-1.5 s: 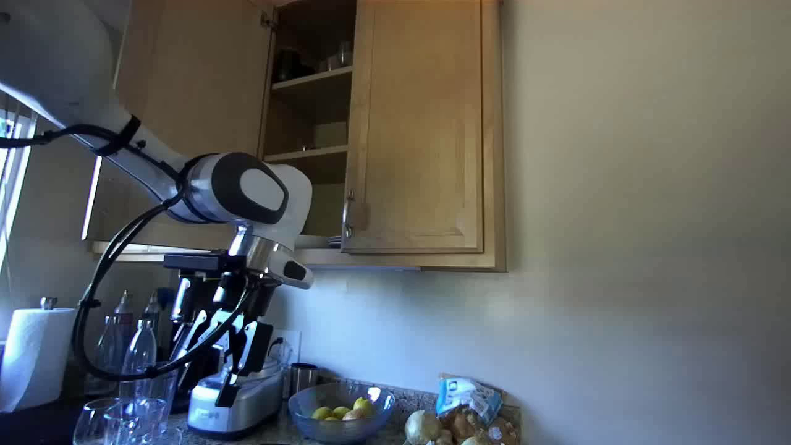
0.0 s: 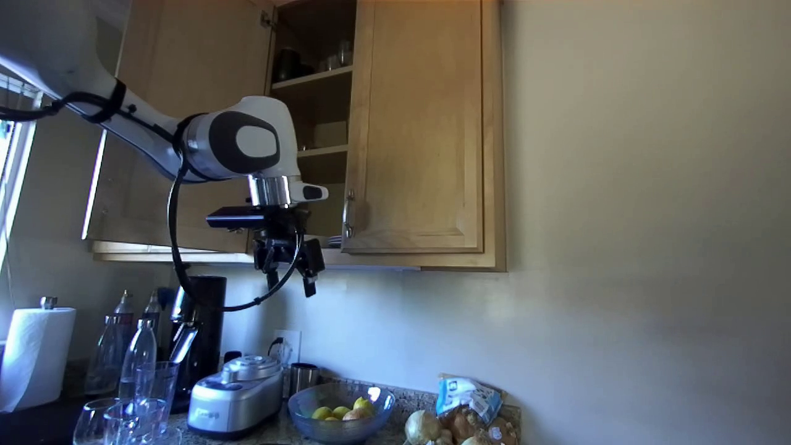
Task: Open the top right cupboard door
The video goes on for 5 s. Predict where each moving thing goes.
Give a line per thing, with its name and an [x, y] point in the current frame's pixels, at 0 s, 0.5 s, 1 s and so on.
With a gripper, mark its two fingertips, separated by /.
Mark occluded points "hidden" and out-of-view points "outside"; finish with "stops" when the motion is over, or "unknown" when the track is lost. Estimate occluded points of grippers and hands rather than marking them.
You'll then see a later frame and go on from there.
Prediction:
gripper: [310, 296]/[276, 292] [323, 251]/[292, 250] [335, 225]/[305, 225] [346, 211]/[317, 212] [359, 212]/[331, 214] [359, 218]/[343, 219] [352, 222]/[347, 222] [347, 219]/[342, 219] [339, 203]/[332, 205] [364, 222]/[332, 236] [323, 295]/[262, 316]

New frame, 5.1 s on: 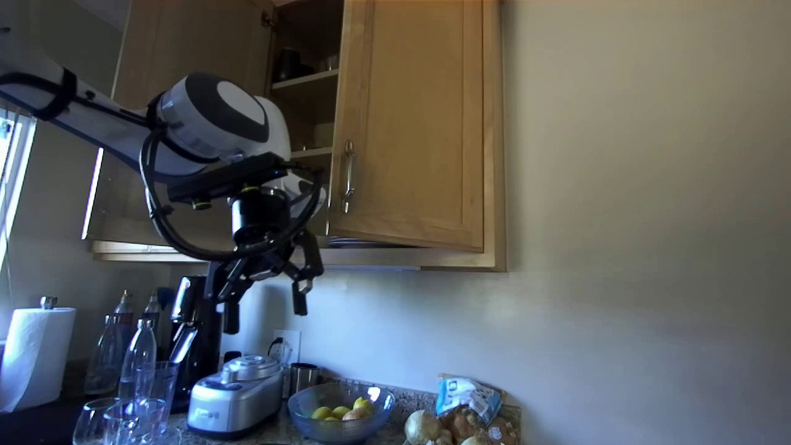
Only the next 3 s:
wooden cupboard door with metal handle: [409, 124] [413, 123] [416, 123] [418, 122] [419, 122] [432, 121] [445, 120]
gripper: [299, 314]/[236, 332] [228, 344]/[159, 354] [260, 318]/[201, 326] [304, 301]/[253, 304] [328, 283]/[282, 286] [346, 283]/[305, 285] [336, 302]/[299, 302]

